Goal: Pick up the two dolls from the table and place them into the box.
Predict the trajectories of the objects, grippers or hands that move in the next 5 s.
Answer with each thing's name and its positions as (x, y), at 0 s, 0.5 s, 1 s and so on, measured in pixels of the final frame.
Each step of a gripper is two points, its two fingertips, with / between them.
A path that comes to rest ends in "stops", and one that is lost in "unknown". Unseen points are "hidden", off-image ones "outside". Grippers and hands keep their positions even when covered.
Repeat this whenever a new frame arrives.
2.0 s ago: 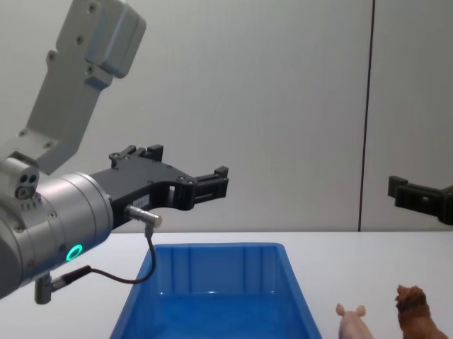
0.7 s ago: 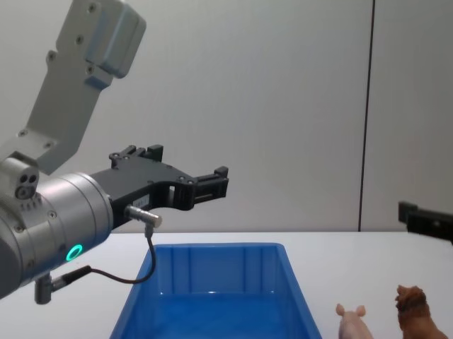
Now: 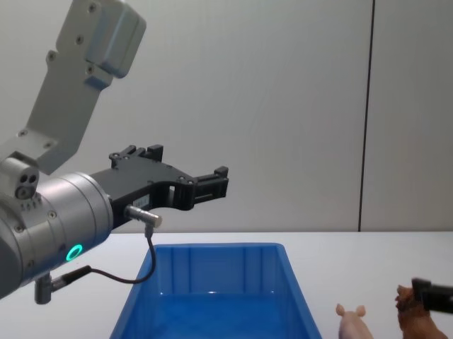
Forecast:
brown toy lion: (420, 318) (420, 318) (420, 318) (404, 279) (389, 240) (373, 201) (247, 269) (171, 311) (182, 317) stops
right gripper: (417, 289)/(452, 274) (412, 338)/(452, 323) outside outside outside (371, 225)/(401, 218) (293, 229)/(328, 220) (239, 234)/(285, 222) (276, 239)/(332, 225) (317, 266)/(374, 250) (336, 310)/(395, 293)

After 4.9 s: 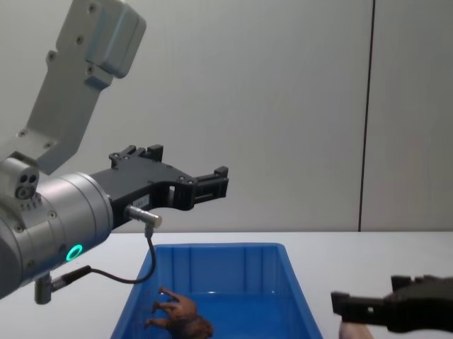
pink toy pig: (354, 328) (354, 328) (354, 328) (356, 306) (344, 268) (311, 208) hidden hidden hidden hidden hidden
left gripper: (157, 150)/(222, 174) (157, 150)/(222, 174) (157, 150)/(222, 174) (157, 150)/(222, 174) (157, 150)/(222, 174) (157, 150)/(222, 174) (157, 150)/(222, 174) (157, 150)/(222, 174) (141, 159)/(208, 182) (101, 180)/(171, 204) (61, 202)/(134, 226)
right gripper: (336, 303)/(396, 285) (333, 338)/(394, 326) (343, 338)/(379, 338) (347, 322)/(381, 316) (337, 286)/(369, 277) (304, 223)/(335, 215) (302, 226)/(342, 216) (300, 229)/(349, 216) (306, 231)/(361, 217) (325, 232)/(379, 218) (344, 234)/(398, 218)

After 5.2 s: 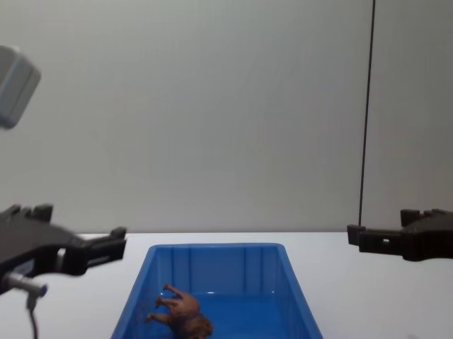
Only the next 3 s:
small blue toy: hidden hidden hidden hidden hidden (59, 314) (86, 248)
left gripper: (45, 210)/(120, 234) (9, 271)/(85, 294) (4, 311)/(76, 333) outside outside (40, 315)/(82, 322) (67, 249)/(107, 257)

